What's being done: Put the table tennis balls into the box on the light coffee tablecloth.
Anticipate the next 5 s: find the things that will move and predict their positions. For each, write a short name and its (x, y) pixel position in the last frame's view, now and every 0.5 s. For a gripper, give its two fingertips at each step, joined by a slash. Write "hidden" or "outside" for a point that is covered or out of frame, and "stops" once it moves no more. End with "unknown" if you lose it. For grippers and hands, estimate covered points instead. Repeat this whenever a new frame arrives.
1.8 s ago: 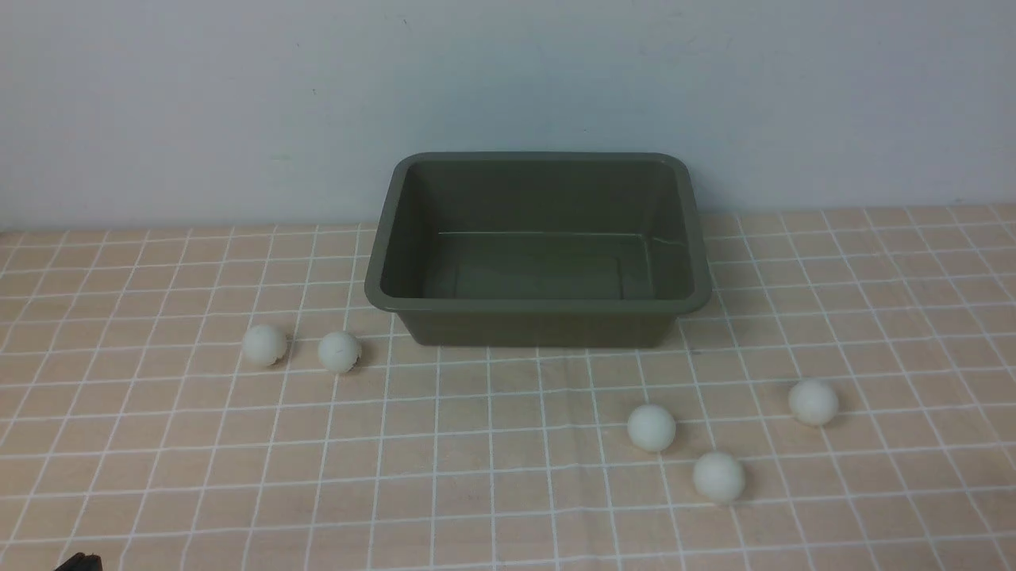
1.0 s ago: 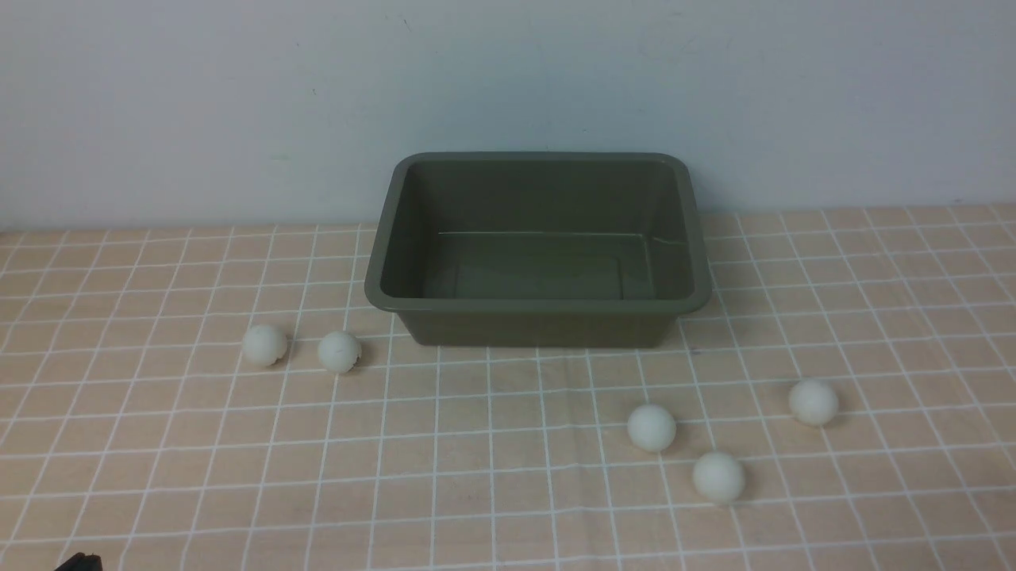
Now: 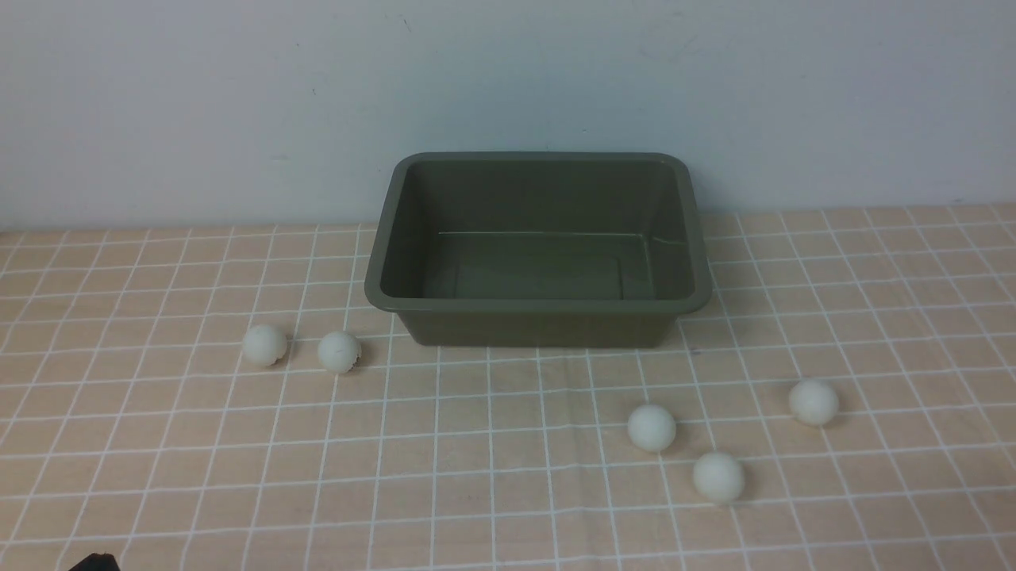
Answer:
robot's left gripper: outside (145, 551)/(145, 551) (112, 508)/(112, 508) (1, 426)/(1, 426) (316, 517)/(316, 517) (324, 550)/(324, 550) (308, 482)/(308, 482) (159, 503)/(159, 503) stops
robot's right gripper: outside outside outside outside (957, 425)/(957, 425) (968, 487)/(969, 487) (966, 478)/(967, 477) (940, 443)/(940, 443) (930, 418)/(930, 418) (883, 360)/(884, 360) (860, 378)/(864, 377)

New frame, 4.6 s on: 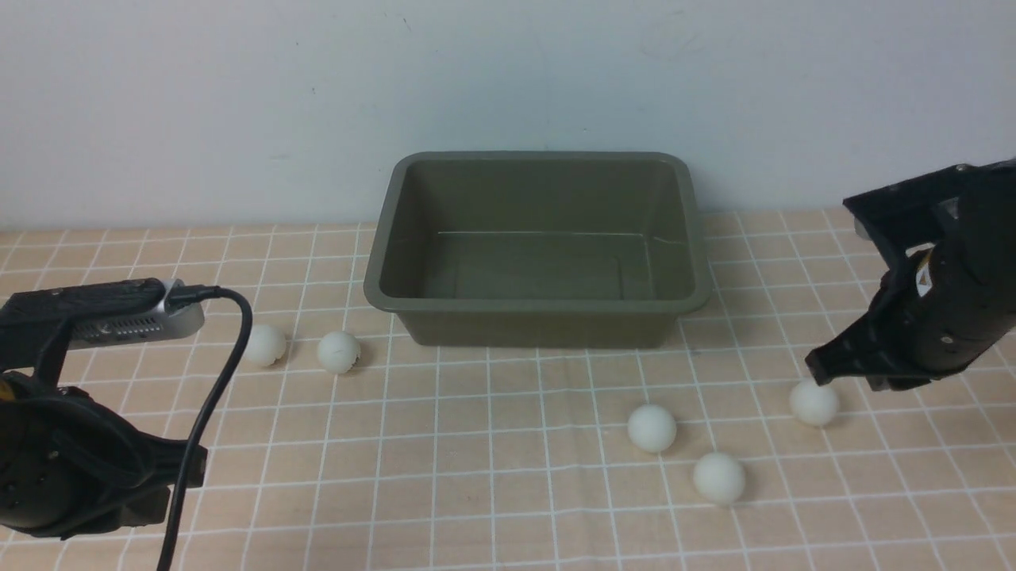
white table tennis ball: (814, 401) (814, 401) (814, 401) (814, 401) (814, 401) (814, 401) (816, 402) (797, 384) (710, 287) (650, 233) (633, 244)
robot's left gripper: (156, 506)/(156, 506) (156, 506)/(156, 506) (156, 506)/(156, 506) (156, 507)/(156, 507) (156, 507)/(156, 507) (156, 507)/(156, 507) (154, 516)/(154, 516) (154, 517)/(154, 517) (152, 524)/(152, 524) (152, 526)/(152, 526) (149, 537)/(149, 537)
robot's right gripper: (881, 372)/(882, 372) (847, 381)/(855, 378) (797, 392)/(864, 372) (799, 384)/(875, 367) (780, 396)/(849, 380) (783, 396)/(844, 381) (781, 414)/(839, 399) (793, 399)/(835, 388) (731, 216)/(773, 211) (615, 247)/(651, 239) (608, 249)/(645, 240)

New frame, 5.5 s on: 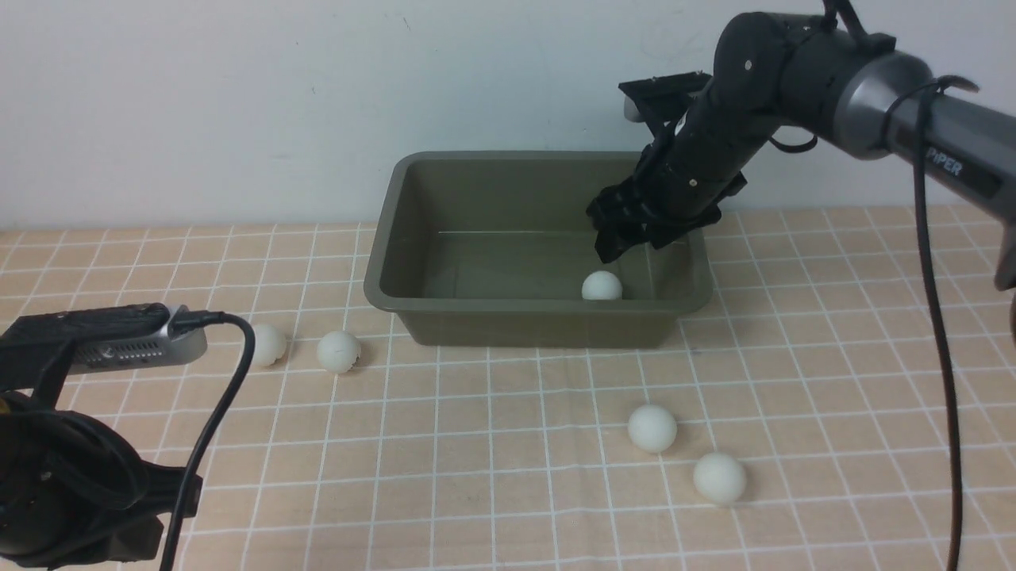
white table tennis ball: (602, 289) (557, 263) (513, 236) (500, 232) (497, 233) (508, 236) (514, 236) (521, 236) (519, 236) stops
white table tennis ball: (719, 477) (719, 477) (719, 477) (719, 477) (719, 477) (719, 478) (720, 481) (721, 483) (717, 430) (692, 339) (646, 273)
robot's right gripper: (605, 251)/(648, 240) (642, 126)/(695, 115) (735, 305)/(792, 290) (690, 414)/(743, 393) (694, 442)/(744, 415) (695, 476)/(744, 448) (692, 481)/(740, 453) (702, 480)/(736, 460) (724, 498)/(759, 476) (666, 287)/(704, 267) (628, 275)/(658, 253)

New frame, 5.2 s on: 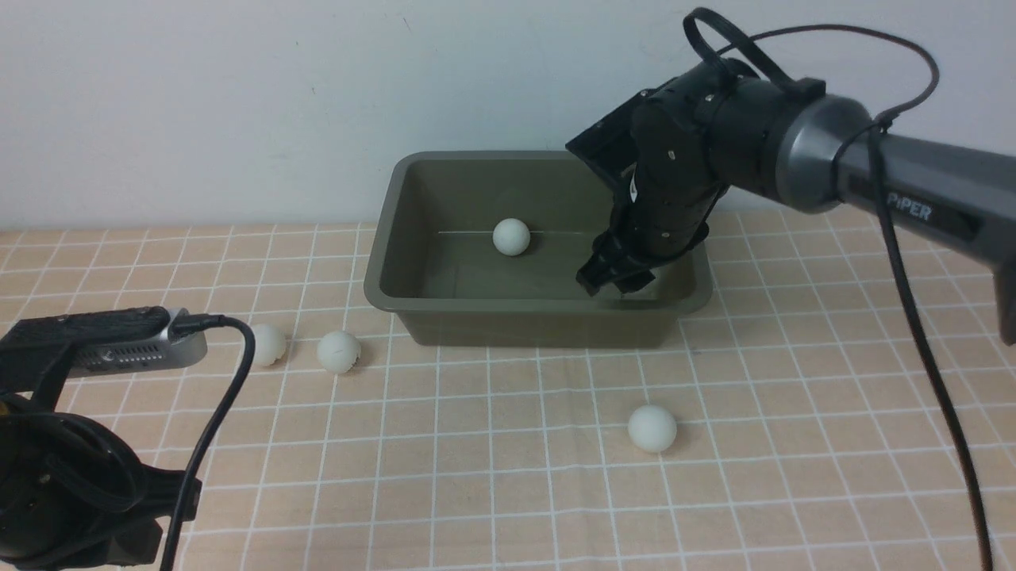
white table tennis ball: (635, 281) (644, 300) (636, 297) (633, 267) (632, 241) (634, 232) stops
white table tennis ball: (651, 427) (651, 427) (651, 427) (651, 427) (651, 427) (651, 427) (651, 427) (631, 350) (587, 207) (586, 246) (587, 258)
robot's right gripper: (624, 278)/(653, 256) (631, 274)/(668, 256) (632, 250)/(673, 231) (636, 248)/(682, 235) (629, 398)/(672, 380) (630, 401)/(670, 380) (632, 425)/(667, 407) (604, 368)/(640, 350) (571, 175)/(610, 155) (565, 251)/(596, 229) (565, 256)/(597, 236)

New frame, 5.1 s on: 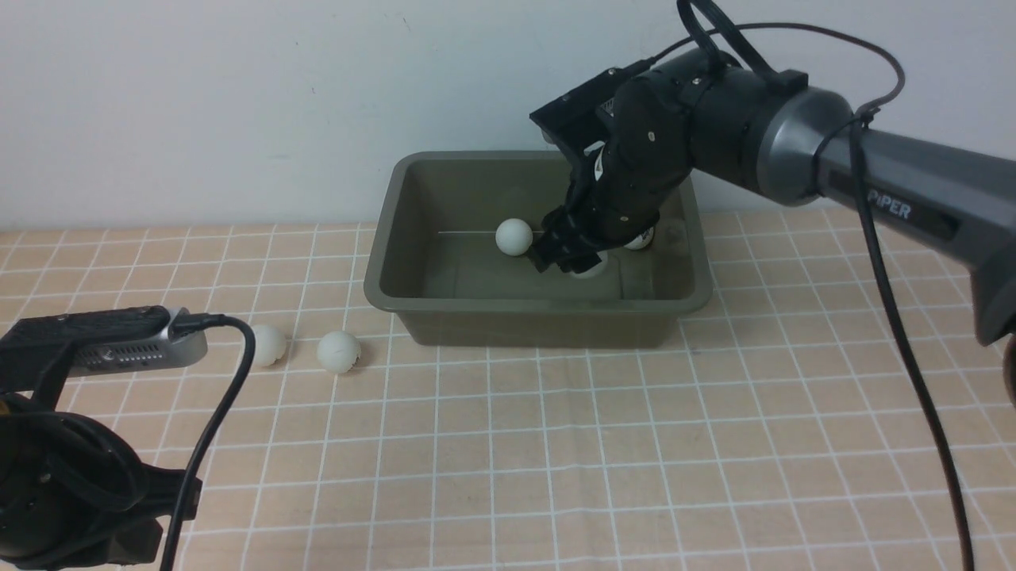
white table tennis ball: (587, 259) (585, 262) (580, 283) (576, 310) stops
robot's left gripper: (146, 545)/(146, 545) (146, 545)/(146, 545) (147, 544)/(147, 544) (146, 543)/(149, 543) (142, 539)/(201, 548) (106, 445)/(199, 469) (153, 333)/(241, 344) (215, 300)/(290, 308) (218, 328)/(288, 334) (229, 327)/(297, 333) (239, 343)/(295, 349)
robot's right gripper: (564, 257)/(597, 235) (564, 256)/(598, 235) (560, 257)/(600, 231) (566, 200)/(610, 173) (638, 96)/(691, 65) (747, 6)/outside outside outside outside outside outside

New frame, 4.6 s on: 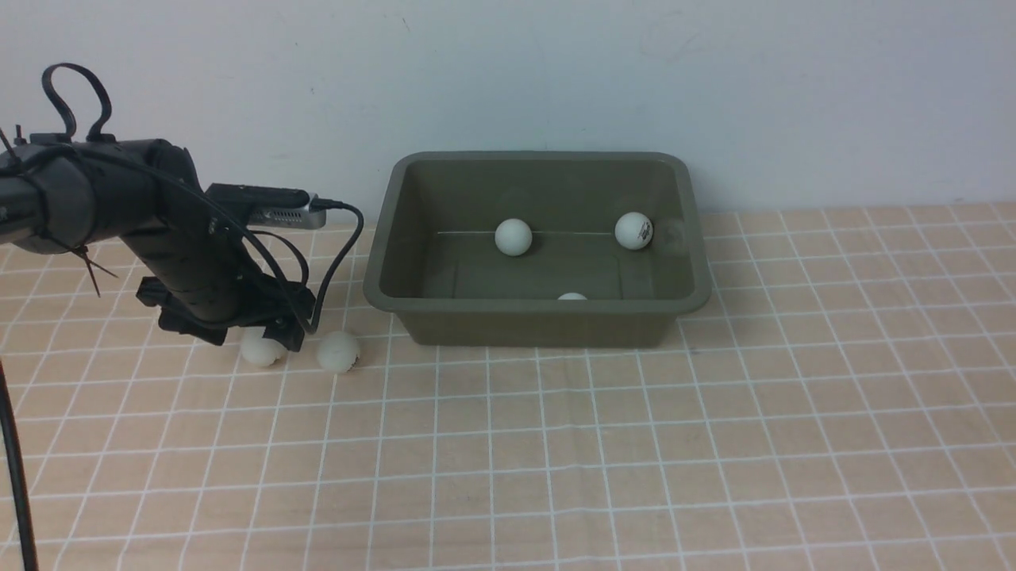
white table tennis ball: (264, 346) (256, 336) (275, 298) (385, 186) (427, 227) (469, 267) (494, 290) (496, 286) stops
robot's left gripper: (231, 335)/(299, 342) (243, 343)/(291, 348) (232, 303)/(272, 308) (412, 172)/(450, 177) (479, 228)/(514, 235) (475, 230)/(522, 242) (390, 225)/(440, 252) (292, 207)/(348, 235) (280, 309)/(334, 329) (299, 308)/(353, 327) (308, 332)/(359, 351)

